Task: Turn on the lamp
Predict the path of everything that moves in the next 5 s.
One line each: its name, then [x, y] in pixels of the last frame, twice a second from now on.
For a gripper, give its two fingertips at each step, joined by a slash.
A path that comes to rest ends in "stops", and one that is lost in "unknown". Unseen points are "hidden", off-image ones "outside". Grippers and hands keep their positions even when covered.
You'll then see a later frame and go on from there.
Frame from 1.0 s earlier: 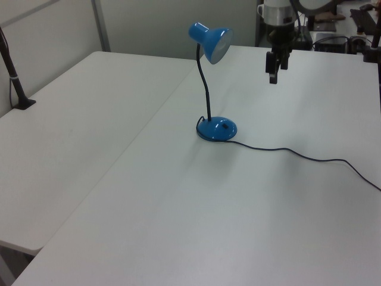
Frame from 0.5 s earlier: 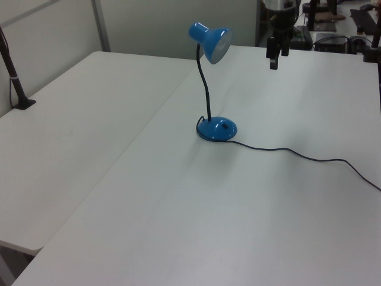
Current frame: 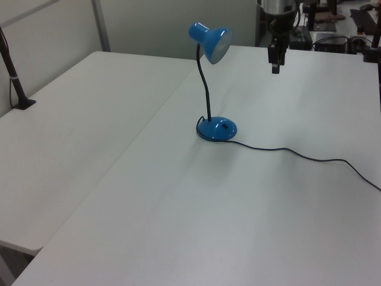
gripper: [281, 65]/[276, 73] [255, 94]/[255, 94] [239, 113]/[239, 113] [227, 122]/[227, 122] [224, 122]/[224, 122] [224, 122]/[224, 122] [221, 121]/[221, 121] [219, 115]/[219, 115] [224, 122]/[224, 122] stops

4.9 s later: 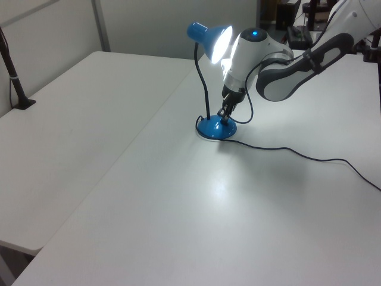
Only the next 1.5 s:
gripper: [223, 122]/[223, 123] [226, 116]/[226, 117] [265, 91]/[265, 91] [294, 53]/[291, 59]

